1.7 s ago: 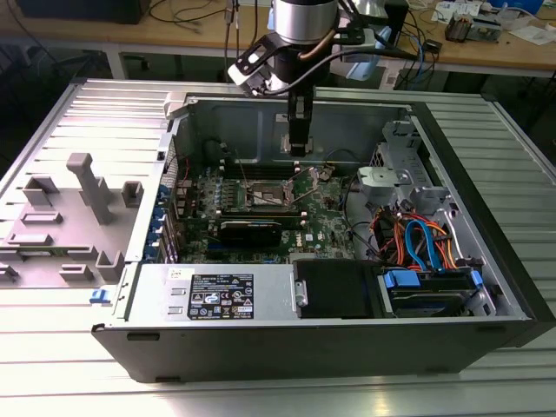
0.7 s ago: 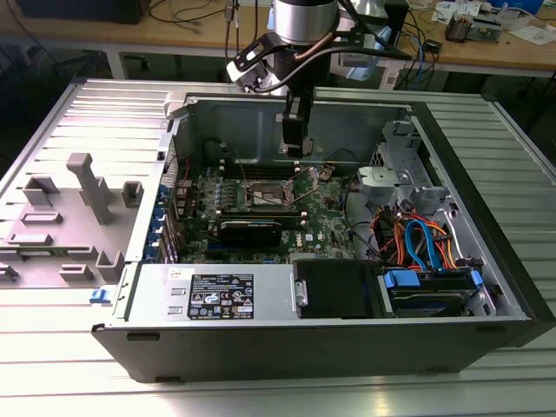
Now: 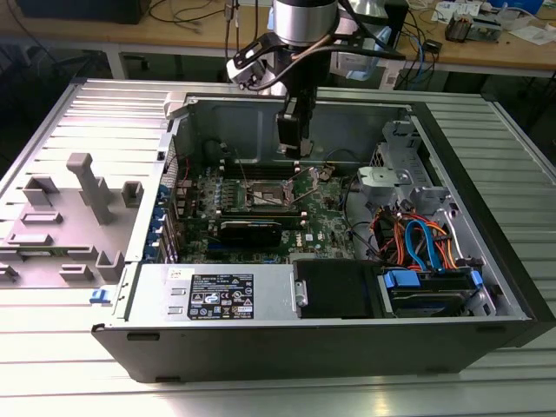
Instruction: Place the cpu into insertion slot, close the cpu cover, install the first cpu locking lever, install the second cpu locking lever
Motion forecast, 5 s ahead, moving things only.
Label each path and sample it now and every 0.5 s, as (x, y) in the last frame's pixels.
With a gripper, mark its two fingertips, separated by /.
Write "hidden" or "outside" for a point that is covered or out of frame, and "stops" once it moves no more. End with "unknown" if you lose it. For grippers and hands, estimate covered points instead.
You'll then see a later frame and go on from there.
square silver CPU chip: (295, 147) (295, 147) (295, 147) (295, 147) (295, 148) (295, 148) (295, 148) (294, 148) (291, 149) (287, 150) (285, 151)
gripper: (294, 156)/(301, 139) (293, 156)/(301, 140) (293, 156)/(301, 140) (294, 156)/(300, 139) (296, 157)/(297, 139) (296, 157)/(296, 139) (296, 157)/(296, 139) (296, 157)/(296, 139) (293, 157)/(293, 140) (289, 160)/(288, 142) (288, 160)/(286, 142)

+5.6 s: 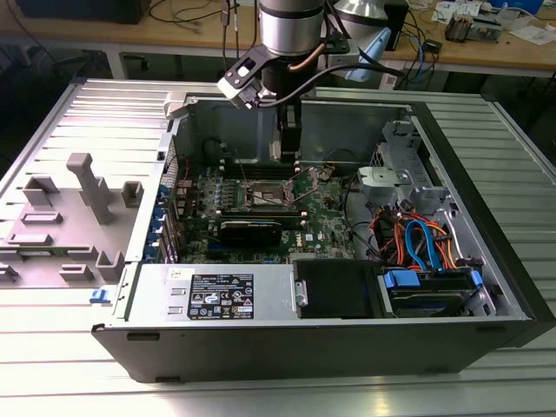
square silver CPU chip: (285, 151) (283, 152) (282, 153) (282, 154) (281, 154) (280, 155) (278, 159) (277, 162) (276, 166) (275, 169) (275, 171)
gripper: (287, 160)/(286, 143) (286, 161)/(284, 143) (285, 162)/(283, 144) (284, 162)/(282, 144) (283, 163)/(281, 145) (281, 163)/(279, 145) (280, 169)/(278, 151) (278, 174)/(277, 156) stops

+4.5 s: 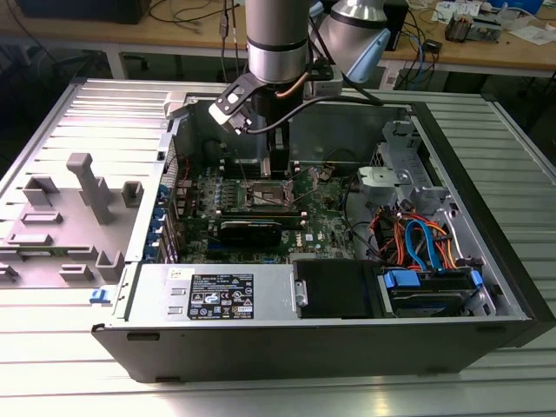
square silver CPU chip: (275, 169) (275, 171) (275, 173) (275, 175) (275, 176) (275, 179) (275, 181) (274, 182) (273, 184) stops
gripper: (277, 177)/(276, 159) (277, 178)/(276, 160) (277, 180)/(276, 162) (277, 182)/(275, 164) (277, 184)/(275, 166) (276, 187)/(275, 170) (276, 190)/(275, 172) (275, 191)/(274, 174) (274, 193)/(273, 176) stops

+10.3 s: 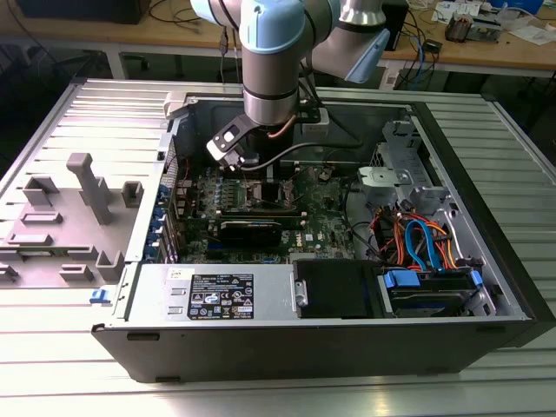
gripper: (269, 204)/(268, 187) (269, 204)/(268, 187) (269, 206)/(268, 184) (269, 205)/(268, 183) (269, 203)/(268, 180) (269, 202)/(268, 180) (269, 202)/(268, 180) (269, 200)/(268, 177) (269, 195)/(269, 177) (269, 191)/(269, 183) (269, 187)/(269, 186)

